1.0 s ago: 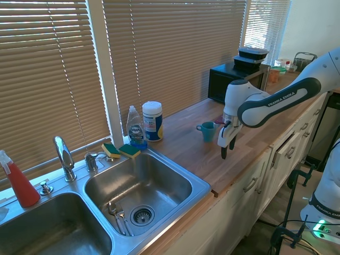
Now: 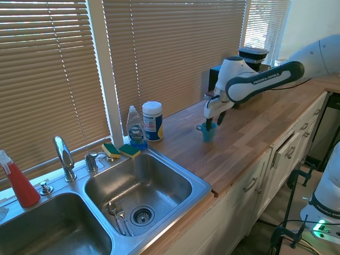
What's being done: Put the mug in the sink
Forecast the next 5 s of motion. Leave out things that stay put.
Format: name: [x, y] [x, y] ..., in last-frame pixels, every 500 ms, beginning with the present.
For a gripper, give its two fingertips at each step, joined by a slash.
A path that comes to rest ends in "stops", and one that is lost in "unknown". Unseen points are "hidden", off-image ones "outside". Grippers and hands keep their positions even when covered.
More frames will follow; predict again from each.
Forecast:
teal mug: [208, 132] [208, 132] [208, 132] [208, 132] [208, 132] [202, 130] [194, 128] [169, 145] [153, 172] [149, 188] [149, 191]
robot gripper: [208, 131]/[218, 125] [203, 134]/[215, 128] [198, 138]/[211, 131] [200, 139]/[210, 133] [203, 137]/[206, 135] [197, 135]/[199, 133] [189, 132]/[191, 130] [163, 150]/[165, 148] [147, 178]/[150, 175] [144, 193]/[148, 190] [144, 196]/[150, 192]

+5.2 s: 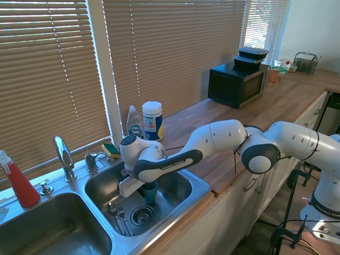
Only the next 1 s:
robot gripper: [144, 198]/[150, 192] [137, 192]/[146, 185] [133, 189]/[144, 181]

